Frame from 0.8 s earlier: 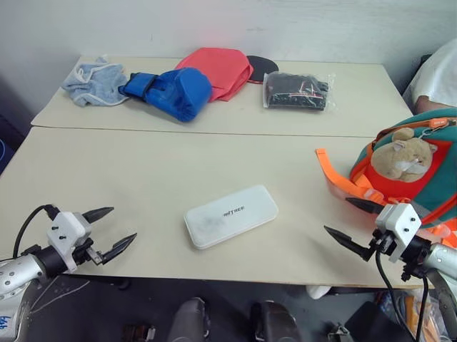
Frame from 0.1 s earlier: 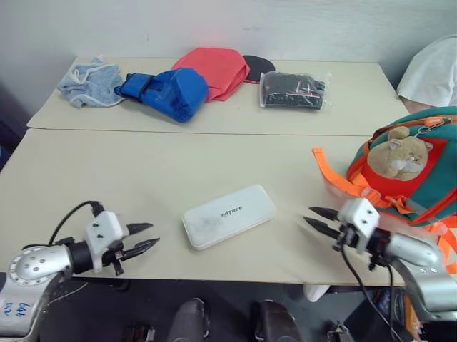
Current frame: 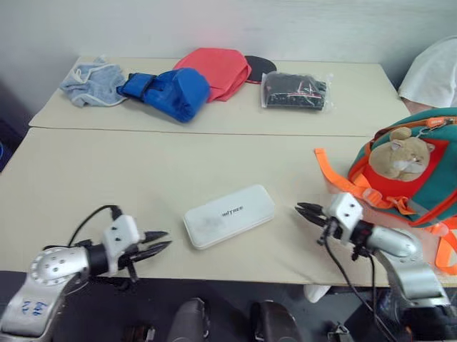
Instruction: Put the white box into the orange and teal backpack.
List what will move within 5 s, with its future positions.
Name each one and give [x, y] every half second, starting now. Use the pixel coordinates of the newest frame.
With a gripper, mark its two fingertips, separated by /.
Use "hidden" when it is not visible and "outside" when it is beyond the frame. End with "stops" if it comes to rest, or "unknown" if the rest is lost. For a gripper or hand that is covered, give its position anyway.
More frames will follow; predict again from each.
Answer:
white plastic box: [231, 216] [234, 214] [248, 214] [250, 214] [248, 212] [238, 198] [233, 189] [234, 187] [183, 143] [158, 132] [186, 152]
orange and teal backpack: [418, 168] [418, 168] [418, 168] [418, 168] [418, 168] [418, 168] [418, 168] [418, 168] [366, 160] [314, 173] [304, 176]
beige plush zipper charm: [402, 157] [402, 157] [402, 157] [402, 157] [402, 157] [402, 157] [400, 156] [398, 154] [307, 137] [265, 186] [261, 203]
left gripper: [169, 233]/[172, 242] [189, 224]/[191, 227] [202, 200]/[204, 207] [215, 199]/[210, 208] [231, 202]/[224, 211] [226, 198]/[223, 204] [219, 195]/[216, 197] [218, 197]/[216, 194] [176, 152]/[173, 150] [153, 144]/[150, 142] [173, 167]/[171, 164]
right gripper: [295, 207]/[297, 203] [275, 204]/[276, 201] [293, 226]/[295, 223] [296, 222]/[297, 219] [294, 220]/[294, 217] [318, 233]/[326, 223] [357, 219]/[370, 210] [393, 184]/[403, 182] [291, 176]/[300, 173] [290, 211]/[295, 206] [288, 216]/[293, 212]

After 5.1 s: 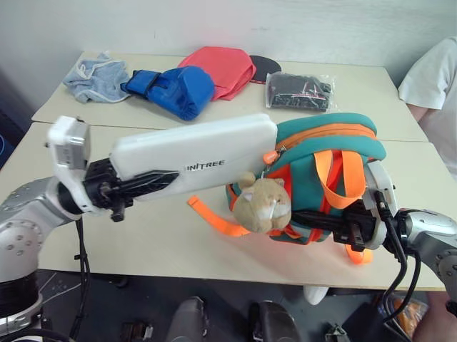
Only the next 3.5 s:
white plastic box: [194, 157] [246, 162] hidden hidden hidden hidden hidden hidden
orange and teal backpack: [304, 175] [311, 173] [311, 172] [303, 168] [296, 168] [295, 169] [293, 170] [292, 172]
beige plush zipper charm: [261, 204] [241, 190] [239, 187] [240, 183] [239, 184] [226, 185] [214, 186] [208, 188]
left gripper: [179, 173]/[177, 170] [228, 175]/[227, 170] [266, 165]/[264, 161] [232, 191]/[232, 158] [223, 203]/[221, 162] [215, 198]/[213, 171] [208, 192]/[206, 180] [204, 194]/[201, 187]
right gripper: [286, 215]/[291, 211] [282, 214]/[288, 209] [274, 211]/[281, 207] [270, 203]/[277, 200] [270, 201]/[276, 197] [272, 201]/[278, 197] [275, 201]/[281, 197] [275, 207]/[281, 202]

